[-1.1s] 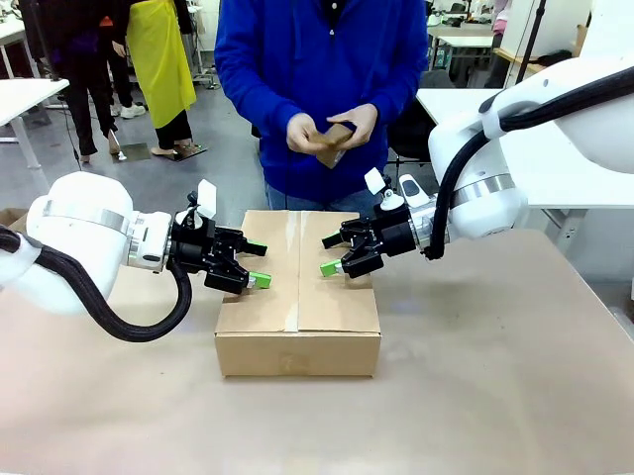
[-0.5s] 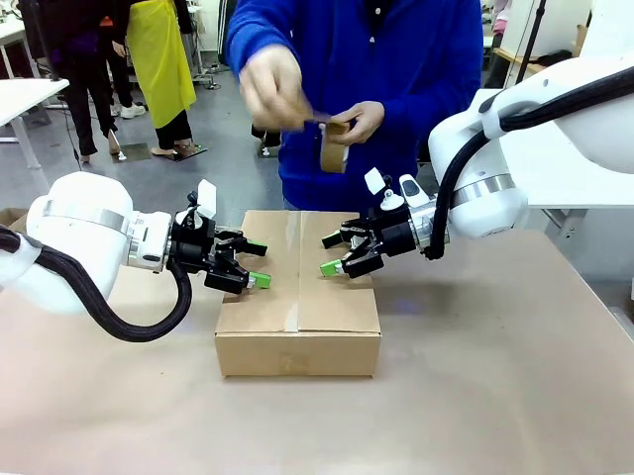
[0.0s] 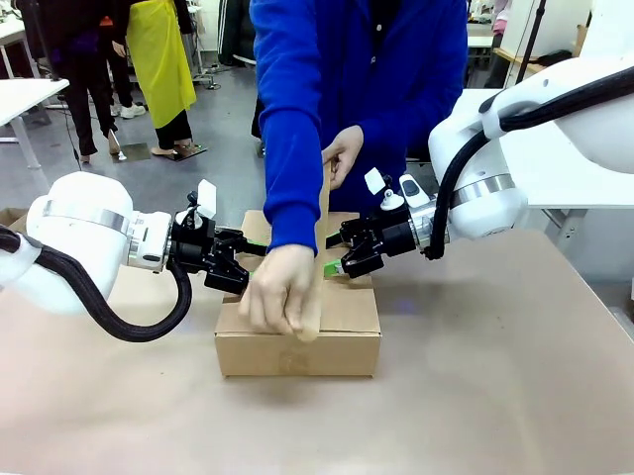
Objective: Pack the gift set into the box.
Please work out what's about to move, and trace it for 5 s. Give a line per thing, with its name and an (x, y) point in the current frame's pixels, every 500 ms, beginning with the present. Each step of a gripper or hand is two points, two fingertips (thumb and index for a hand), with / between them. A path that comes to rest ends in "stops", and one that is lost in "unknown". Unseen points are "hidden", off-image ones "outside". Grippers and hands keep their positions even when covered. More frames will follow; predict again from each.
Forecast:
brown tape roll: (318, 175) (308, 182) (306, 182) (304, 182) (302, 182) (303, 184) (304, 185) (304, 188) (305, 195) (306, 203) (326, 201)
brown tape strip: (316, 247) (309, 265) (305, 264) (303, 264) (302, 266) (302, 269) (301, 272) (301, 276) (302, 279) stops
hand on the left: (299, 330)/(290, 333) (297, 361)/(288, 363) (320, 353)/(305, 365) (347, 326)/(313, 361) (341, 286)/(316, 347) (337, 260)/(316, 316) (332, 235)/(316, 286) (328, 212)/(316, 257) (321, 201)/(314, 238) (314, 189)/(313, 218) (303, 198)/(300, 219)
hand on the right: (318, 161)/(330, 187) (307, 172)/(320, 198) (303, 173)/(319, 199) (299, 174)/(316, 200) (297, 179)/(314, 202) (298, 182)/(315, 204) (300, 185)/(316, 206) (301, 188)/(317, 208) (302, 191)/(318, 211) (302, 194)/(320, 214) (319, 195)/(339, 214)

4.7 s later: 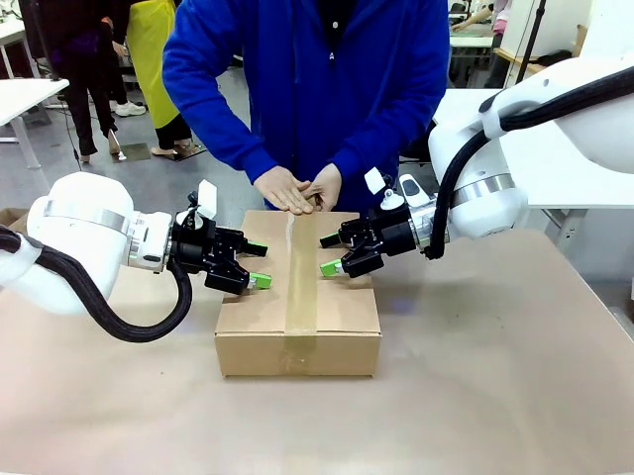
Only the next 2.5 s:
brown tape roll: (306, 206) (339, 198) (376, 209) hidden hidden hidden
hand on the left: (311, 184)/(312, 210) (297, 207)/(292, 225) (314, 204)/(309, 216) outside outside outside
hand on the right: (302, 195)/(320, 215) (330, 196)/(351, 214) (366, 201)/(380, 218) outside outside (383, 230)/(393, 242)
robot's left gripper: (271, 284)/(268, 252) (272, 284)/(268, 252) (272, 284)/(268, 252) (269, 282)/(266, 251) (118, 227)/(122, 207) (135, 229)/(140, 208)
robot's right gripper: (322, 246)/(322, 268) (322, 245)/(321, 268) (322, 245)/(321, 268) (324, 243)/(323, 265) (471, 191)/(465, 197) (456, 191)/(449, 198)

